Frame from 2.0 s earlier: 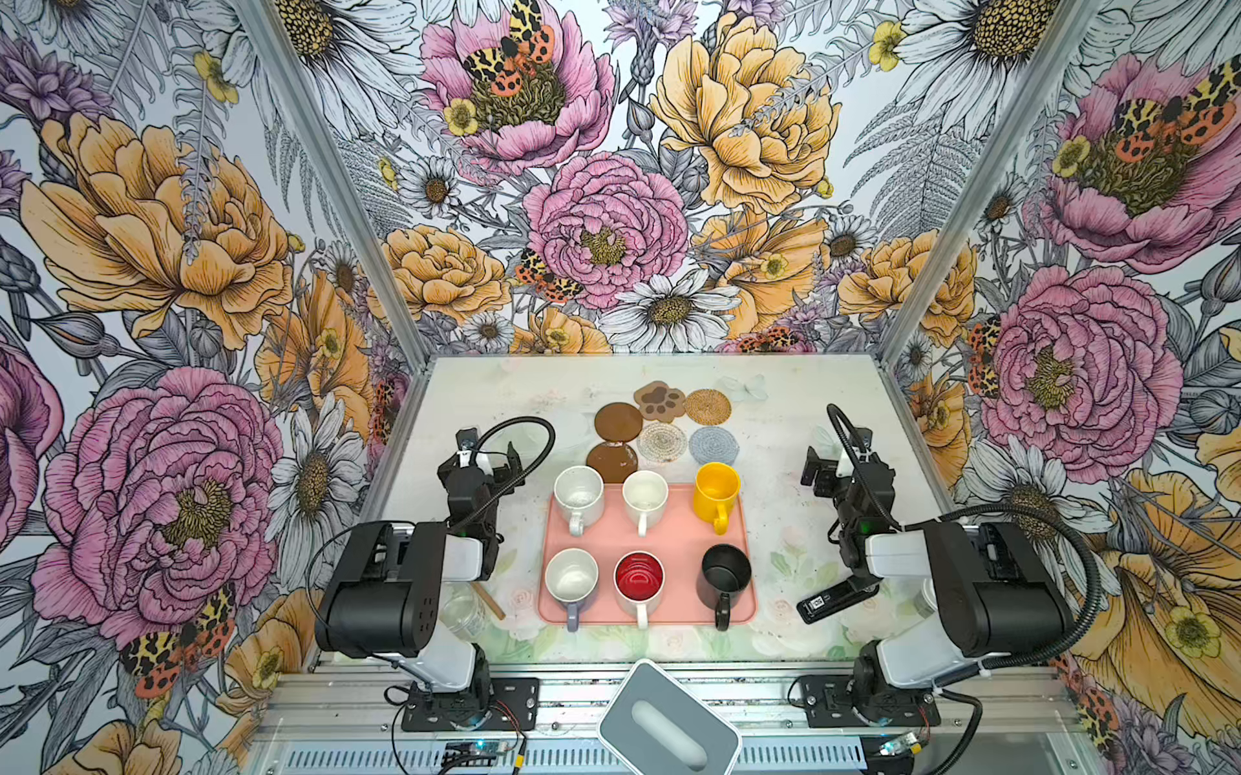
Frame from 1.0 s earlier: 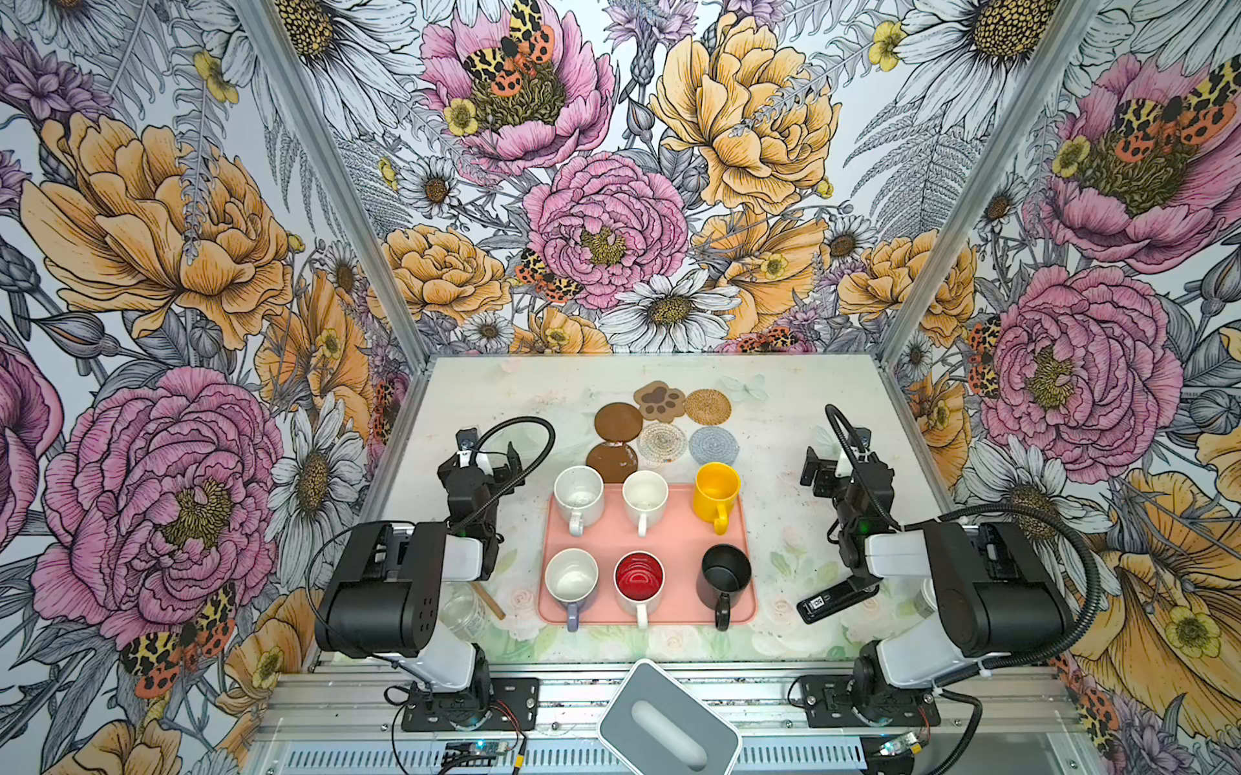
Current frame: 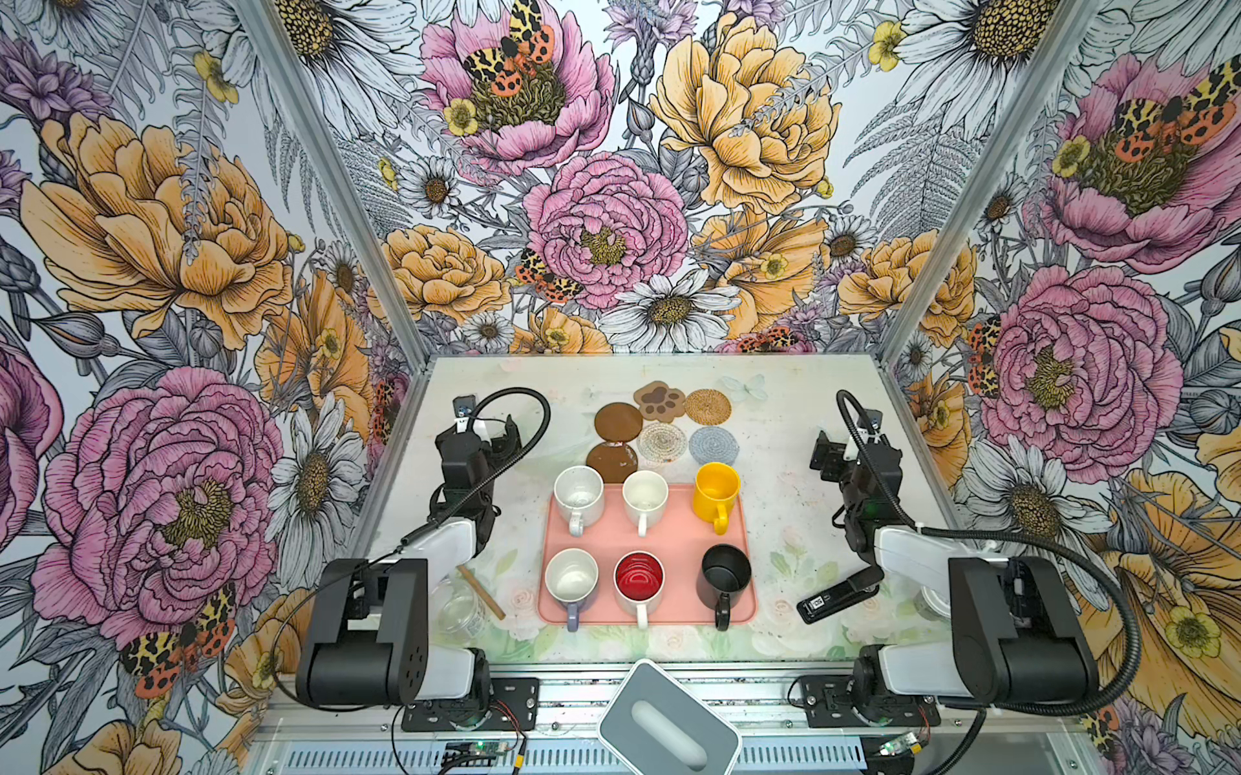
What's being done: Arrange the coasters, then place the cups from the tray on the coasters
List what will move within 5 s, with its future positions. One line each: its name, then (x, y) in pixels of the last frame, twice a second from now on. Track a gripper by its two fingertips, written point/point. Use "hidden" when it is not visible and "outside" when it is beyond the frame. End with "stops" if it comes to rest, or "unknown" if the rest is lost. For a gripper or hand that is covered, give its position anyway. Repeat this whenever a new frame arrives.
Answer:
blue-grey round coaster: (714, 446) (714, 446) (714, 446) (714, 446) (717, 448) (747, 448) (770, 449) (772, 444) stops
robot's left gripper: (463, 425)/(510, 419) (514, 395)/(550, 393) (561, 410)/(590, 408) (564, 414)/(594, 412) (565, 415)/(594, 413) (565, 417)/(595, 414) (562, 414)/(592, 411) (557, 411)/(589, 408) (556, 410)/(587, 408) (554, 411)/(587, 409) (583, 392)/(625, 399)
robot's right gripper: (821, 434)/(868, 441) (790, 398)/(825, 401) (729, 430)/(746, 433) (707, 446)/(713, 447) (716, 451)/(723, 453) (747, 450)/(755, 452) (772, 448)/(781, 451) (777, 438)/(785, 441) (779, 434)/(788, 437) (777, 412)/(788, 416) (751, 405)/(769, 411)

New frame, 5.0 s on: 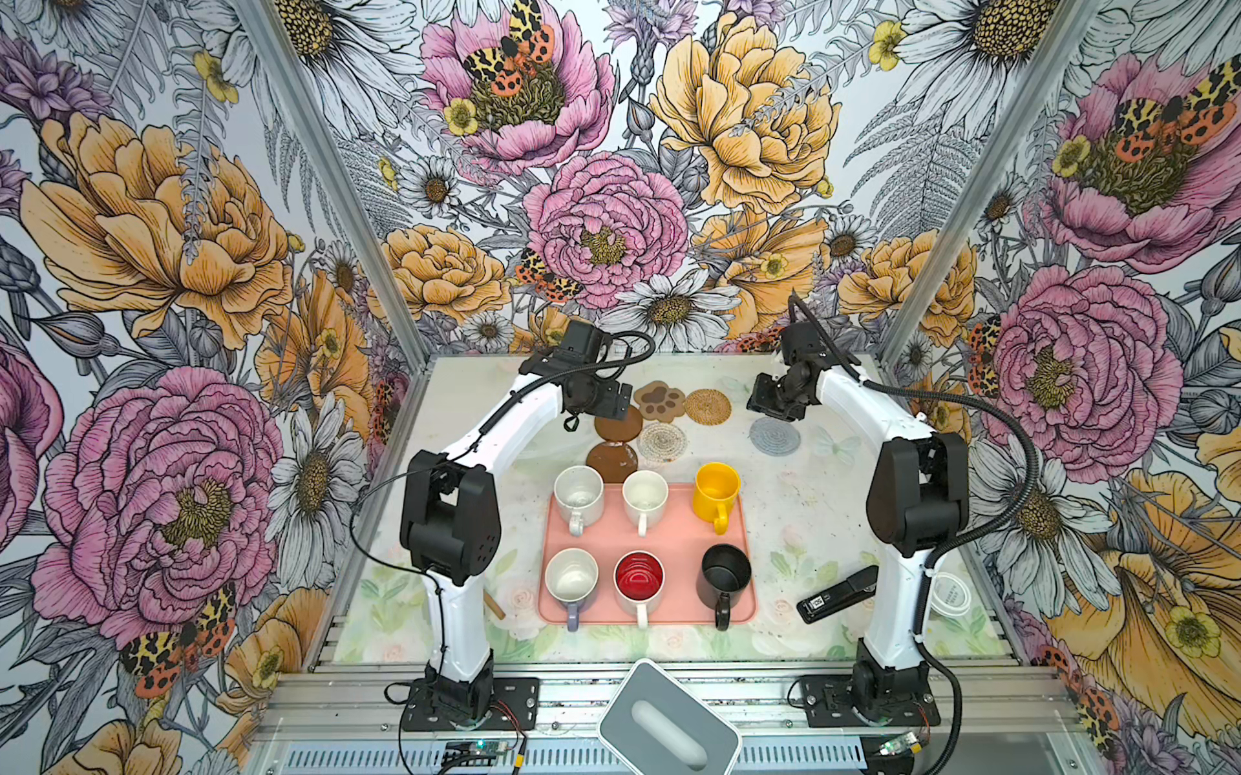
glossy dark brown round coaster: (611, 461) (611, 461) (611, 461) (602, 460) (592, 459) (568, 455) (549, 451) stops
robot's left gripper: (584, 397)/(627, 406) (596, 434)/(637, 445) (601, 448)/(641, 461) (598, 446)/(638, 459) (579, 443)/(619, 454) (554, 437)/(594, 444) (532, 431)/(572, 434) (527, 423)/(567, 423) (525, 407)/(553, 403) (528, 466)/(553, 460) (536, 475)/(556, 469)

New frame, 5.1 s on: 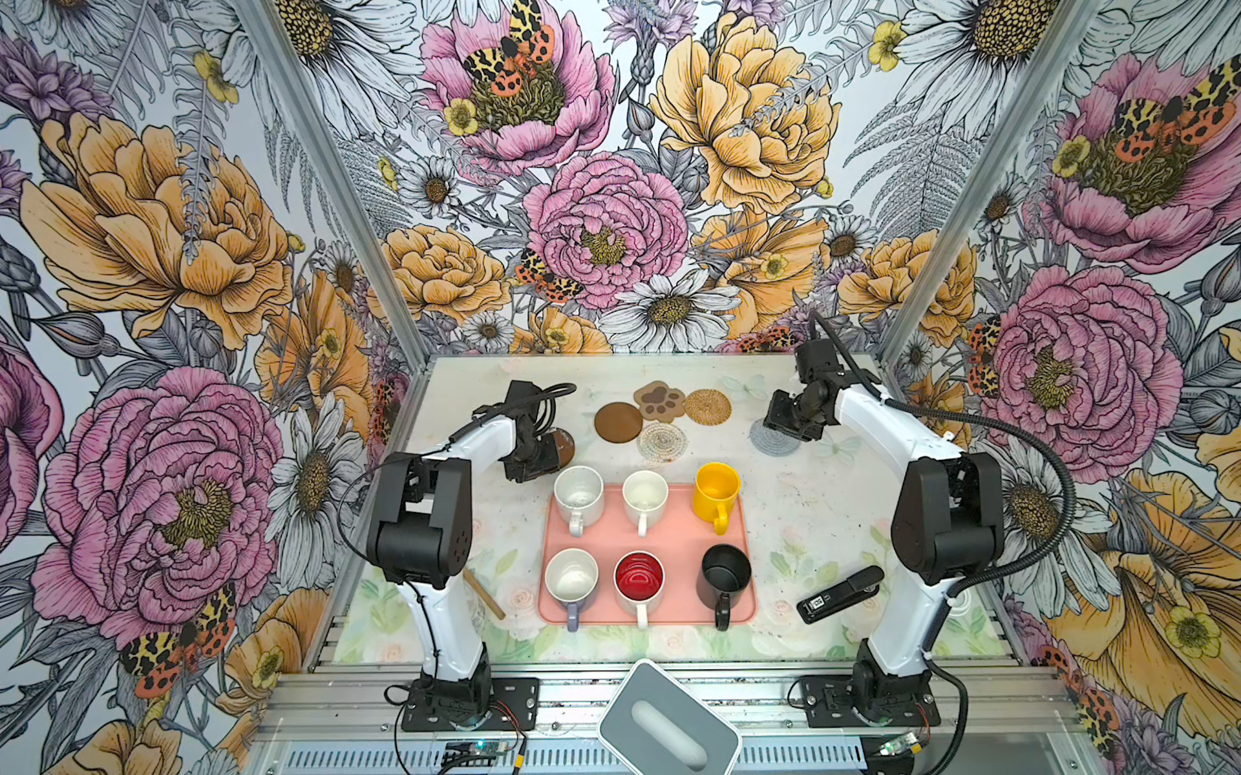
robot's left gripper: (537, 474)/(556, 469) (541, 477)/(557, 472) (544, 463)/(559, 458) (538, 455)/(553, 449) (538, 443)/(553, 438) (542, 428)/(559, 422) (546, 441)/(562, 435) stops
robot's right gripper: (766, 423)/(784, 430) (766, 426)/(784, 433) (766, 428)/(784, 435) (763, 426)/(780, 433) (709, 397)/(725, 402) (649, 403)/(662, 407) (641, 410)/(653, 416) (631, 418)/(643, 424) (622, 418)/(632, 423) (617, 422)/(626, 426) (628, 394)/(638, 399)

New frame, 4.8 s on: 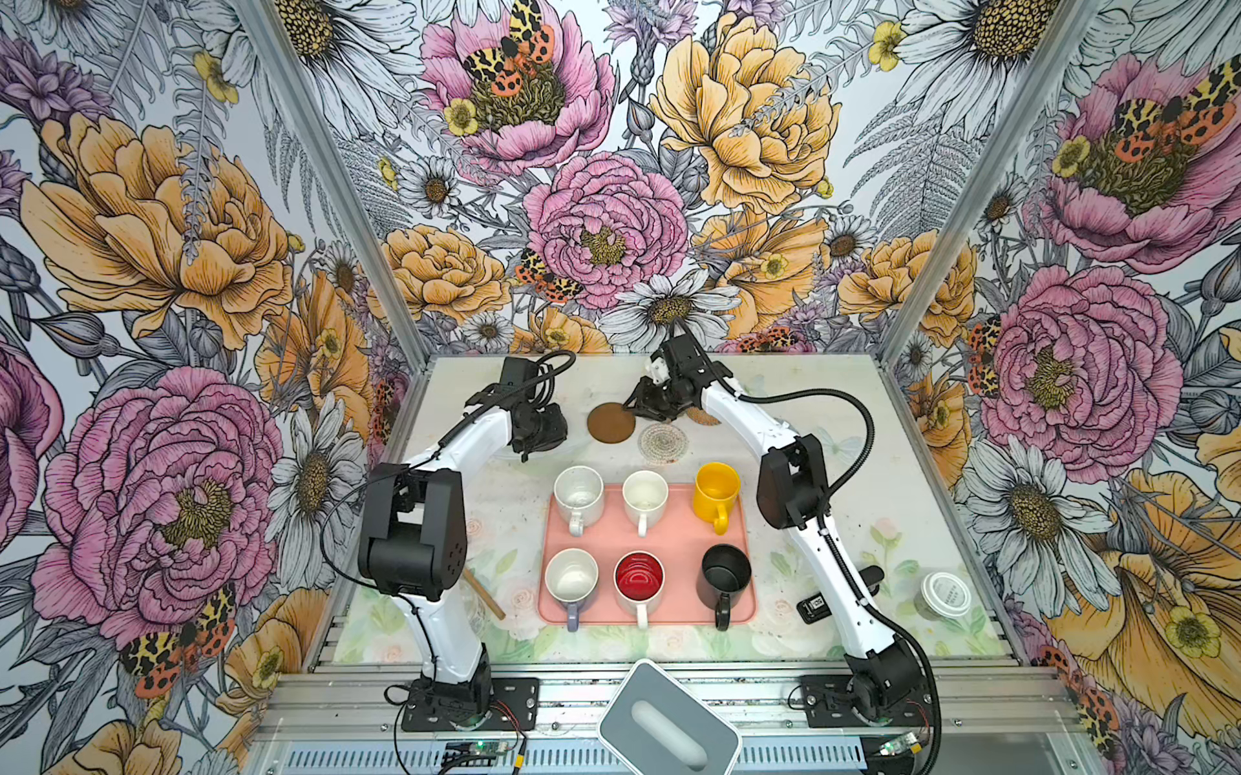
robot's left gripper: (549, 438)/(566, 432) (557, 443)/(573, 437) (557, 444)/(574, 438) (557, 444)/(574, 438) (557, 447)/(573, 441) (557, 447)/(574, 440) (574, 414)/(592, 408) (595, 413)/(615, 408) stops
robot's right gripper: (625, 407)/(635, 411) (629, 398)/(639, 404) (622, 405)/(630, 410) (616, 410)/(624, 416) (609, 414)/(617, 419) (631, 391)/(641, 397) (681, 421)/(693, 427) (686, 440)/(697, 444) (675, 441)/(679, 443) (668, 429)/(669, 430) (661, 418)/(663, 420)

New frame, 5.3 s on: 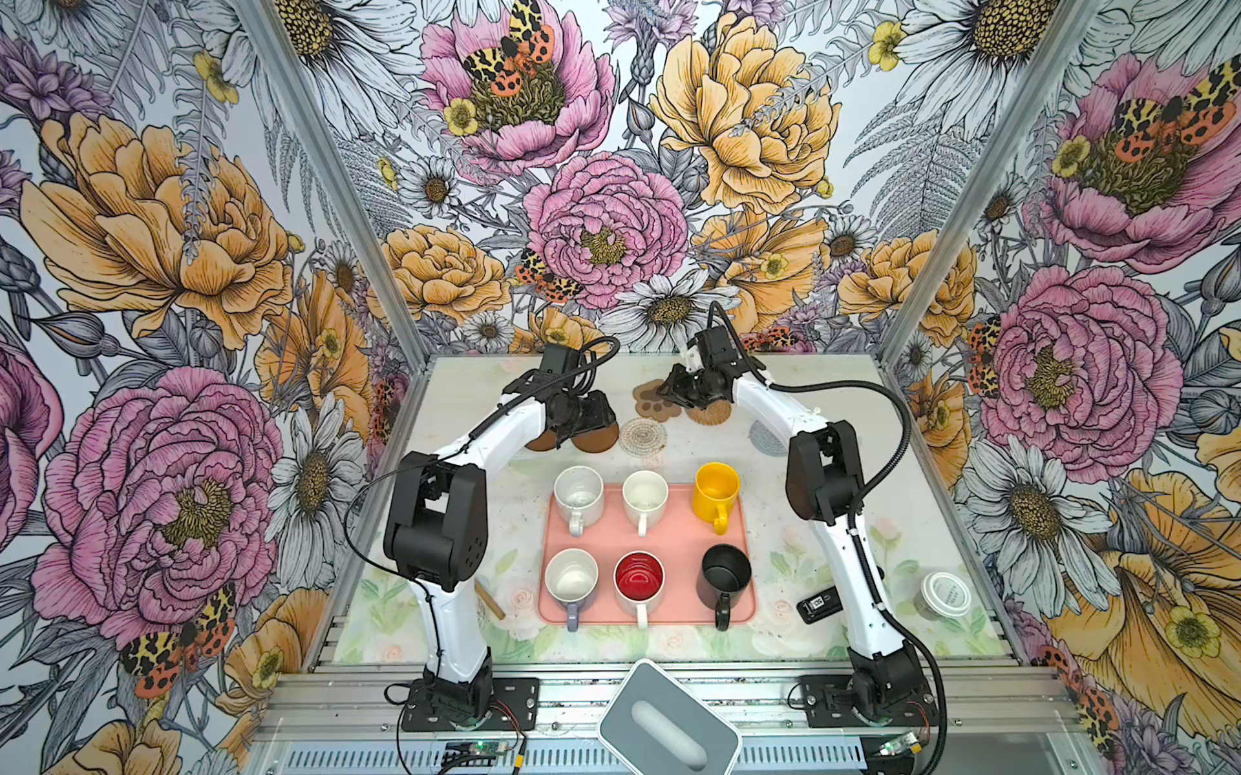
paw-shaped cork coaster: (657, 401) (657, 401) (657, 401) (657, 401) (657, 401) (657, 401) (664, 404) (677, 411) (690, 419) (692, 430) (691, 437)
tan rattan round coaster: (708, 407) (708, 407) (708, 407) (708, 407) (708, 407) (708, 407) (715, 407) (728, 407) (741, 407) stops
robot's left gripper: (596, 423)/(615, 418) (617, 407)/(633, 401) (636, 395)/(649, 388) (640, 393)/(653, 386) (638, 400)/(651, 393) (637, 401)/(649, 394) (644, 399)/(656, 393) (663, 401)/(676, 395) (675, 407)/(687, 402) (679, 421)/(692, 416) (678, 423)/(693, 418)
robot's right gripper: (656, 393)/(663, 396) (651, 374)/(657, 378) (668, 369)/(673, 372) (674, 369)/(679, 372) (673, 374)/(678, 378) (673, 384)/(677, 387) (680, 391)/(684, 394) (700, 399)/(703, 401) (711, 413)/(715, 415) (715, 428)/(719, 431) (713, 434)/(718, 436)

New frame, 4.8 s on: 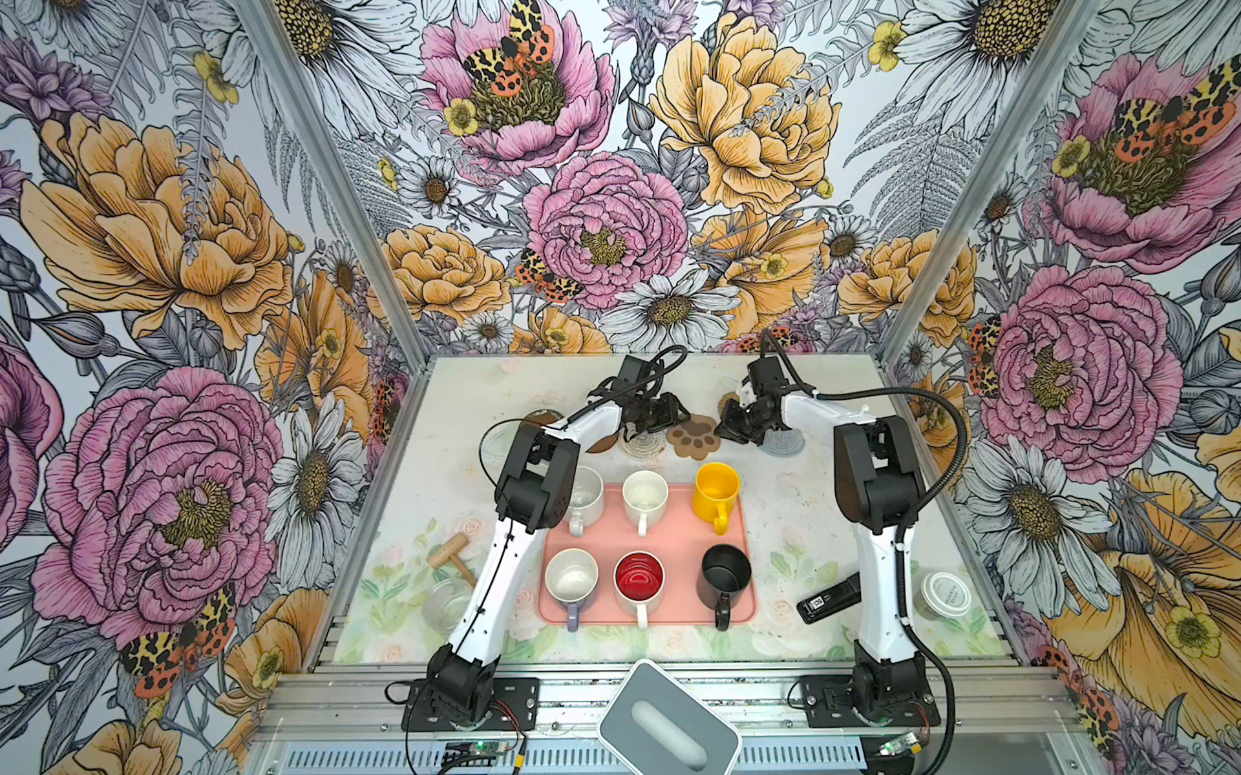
robot's left gripper: (678, 422)/(692, 418) (676, 422)/(693, 417) (668, 400)/(685, 393) (629, 413)/(641, 408) (630, 437)/(632, 436) (633, 463)/(634, 462) (634, 456)/(634, 456) (632, 451)/(632, 451) (632, 445)/(633, 445) (629, 409)/(630, 409) (624, 386)/(625, 386)
robot's right gripper: (714, 433)/(718, 435) (712, 434)/(717, 437) (715, 432)/(720, 434) (718, 427)/(723, 429) (716, 447)/(721, 449) (716, 452)/(720, 454) (710, 454)/(714, 456) (706, 443)/(710, 445) (712, 430)/(716, 432) (733, 398)/(734, 398) (739, 405)/(740, 405)

